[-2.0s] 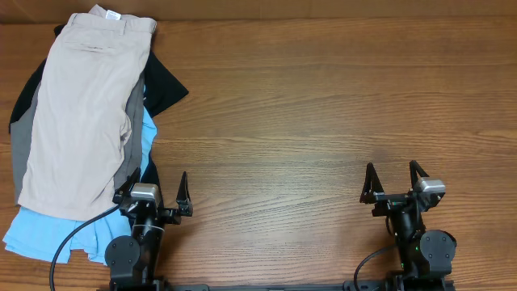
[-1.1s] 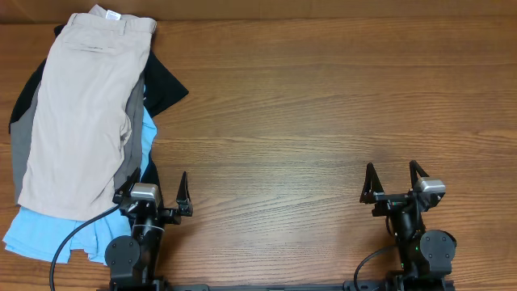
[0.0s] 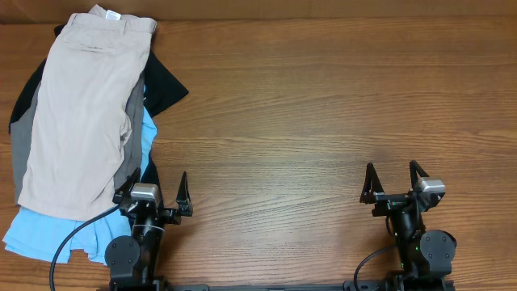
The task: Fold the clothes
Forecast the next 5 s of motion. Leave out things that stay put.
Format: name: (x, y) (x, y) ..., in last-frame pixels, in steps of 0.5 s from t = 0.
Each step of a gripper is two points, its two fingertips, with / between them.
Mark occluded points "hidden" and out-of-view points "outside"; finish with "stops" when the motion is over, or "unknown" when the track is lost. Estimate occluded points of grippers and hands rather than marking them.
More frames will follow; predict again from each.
robot's left gripper: (141, 170)/(184, 173) (141, 170)/(184, 173) (141, 170)/(184, 173) (141, 171)/(184, 174) (137, 170)/(181, 172) (135, 157)/(179, 157) (129, 131)/(175, 128) (137, 117)/(179, 114) (112, 85)/(151, 77) (66, 74)/(103, 62) (88, 93)/(119, 84)
robot's right gripper: (369, 165)/(410, 162) (369, 165)/(410, 162) (369, 165)/(410, 162) (367, 164)/(408, 160) (370, 164)/(413, 158) (368, 144)/(411, 138) (349, 110)/(386, 109) (344, 97)/(378, 99) (343, 99)/(377, 101) (339, 104)/(372, 107) (335, 108)/(366, 113)

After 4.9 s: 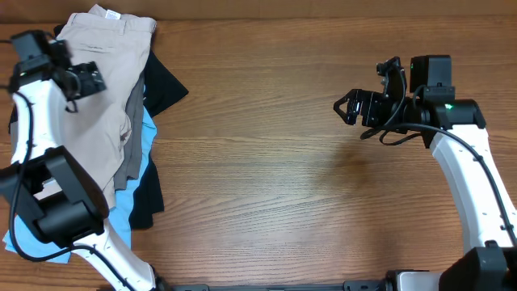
beige shorts: (82, 117) (82, 117) (82, 117) (82, 117) (118, 103) (233, 127) (279, 142) (296, 148) stops
robot's left gripper: (70, 92)/(102, 80) (124, 106)/(148, 103) (122, 116)/(139, 113) (128, 123)/(128, 123) (173, 86)/(173, 86) (291, 102)/(291, 102) (343, 122)/(344, 122) (327, 115)/(362, 125) (205, 51)/(242, 45) (153, 58)/(192, 50) (150, 59)/(189, 52)
robot's right gripper: (335, 108)/(366, 113) (335, 108)/(366, 113) (335, 107)/(366, 113) (335, 107)/(366, 112) (335, 106)/(366, 112) (346, 103)/(376, 111) (413, 88)/(435, 108) (417, 85)/(438, 105) (345, 79)/(376, 86) (249, 101)/(281, 96) (244, 131)/(268, 124)

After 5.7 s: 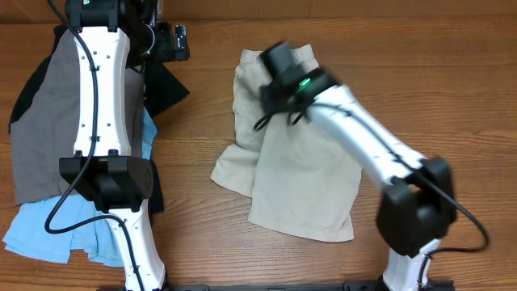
beige shorts: (296, 148) (305, 140) (314, 132) (317, 129) (317, 129) (316, 127) (315, 126) (315, 126) (315, 126) (315, 126) (304, 120)
robot's left gripper: (150, 61)/(189, 54) (160, 62)/(199, 57) (183, 53)/(223, 53) (235, 63)/(265, 68) (267, 74)/(271, 75) (259, 58)/(262, 59) (226, 40)/(230, 40) (228, 44)/(253, 48) (234, 48)/(259, 52) (247, 53)/(253, 54) (250, 44)/(250, 44)
robot's right gripper: (278, 98)/(278, 98) (406, 78)/(407, 79) (426, 88)/(453, 109) (381, 88)/(404, 103) (372, 91)/(385, 97) (372, 92)/(386, 99) (373, 93)/(387, 100) (371, 92)/(390, 102) (363, 93)/(384, 103) stops

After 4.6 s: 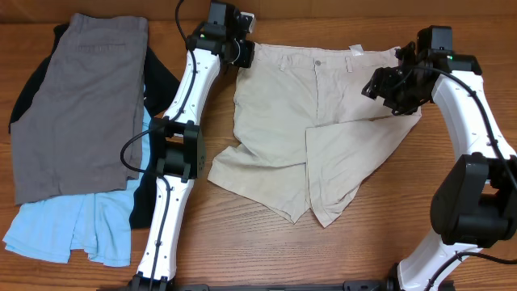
beige shorts: (315, 126) (301, 118) (296, 116) (294, 115) (294, 115) (294, 115) (294, 115) (294, 115) (294, 115) (296, 116) (302, 120)
robot's left gripper: (249, 53)/(252, 54) (246, 39)/(247, 39) (199, 32)/(230, 32) (190, 41)/(226, 39) (177, 40)/(217, 39) stops
robot's right gripper: (363, 93)/(384, 103) (363, 93)/(384, 103) (358, 94)/(379, 104) (301, 109)/(328, 113) (283, 109)/(313, 106) (282, 117)/(310, 109) (288, 121)/(304, 115) (311, 124)/(311, 124) (349, 139)/(349, 139) (372, 159)/(372, 159) (393, 190)/(393, 190)

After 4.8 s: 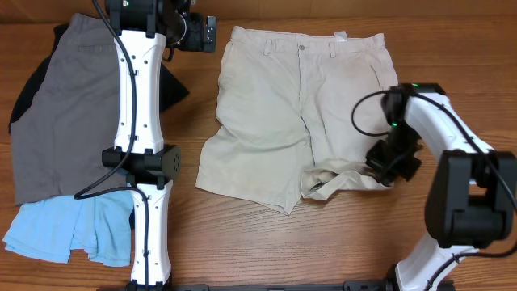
beige shorts: (298, 117) (307, 123) (311, 127) (311, 130) (312, 132) (312, 132) (314, 131) (326, 131) (339, 132) stops
robot's left gripper: (174, 41)/(214, 41) (174, 41)/(214, 41) (174, 42)/(214, 42) (174, 42)/(214, 42) (174, 46)/(214, 46) (176, 46)/(216, 46) (185, 46)/(225, 48) (185, 46)/(225, 48) (204, 35)/(243, 41) (228, 35)/(259, 45) (246, 57)/(269, 65)
robot's right gripper: (382, 188)/(382, 188) (402, 194)/(403, 195) (417, 196)/(429, 208) (392, 164)/(421, 190) (331, 135)/(364, 145) (340, 146)/(340, 146) (357, 158)/(358, 158) (404, 150)/(404, 150) (437, 116)/(442, 123) (377, 93)/(395, 104) (363, 96)/(385, 107)

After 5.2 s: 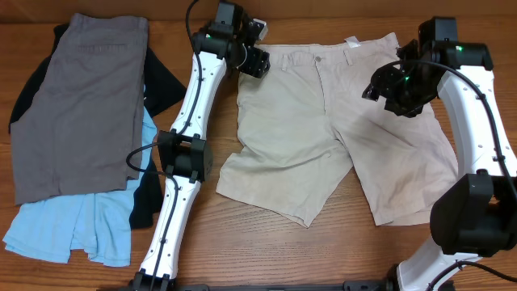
beige shorts: (339, 132) (339, 132) (305, 133) (284, 134) (284, 134) (284, 134) (298, 131) (322, 126) (346, 121) (351, 120) (351, 120)
robot's left gripper: (249, 59)/(269, 66) (247, 67)/(252, 68) (216, 81)/(216, 81) (154, 96)/(186, 86) (130, 34)/(170, 24) (121, 28)/(165, 23) (121, 27)/(166, 25) (133, 27)/(177, 28) (169, 48)/(207, 58) (222, 88)/(246, 107) (224, 106)/(246, 123)
robot's right gripper: (363, 96)/(385, 107) (363, 98)/(385, 109) (362, 100)/(383, 111) (343, 104)/(366, 114) (294, 125)/(319, 129) (297, 138)/(322, 143) (329, 115)/(352, 125) (374, 107)/(403, 124) (374, 73)/(409, 92) (354, 87)/(387, 100) (390, 108)/(430, 115)

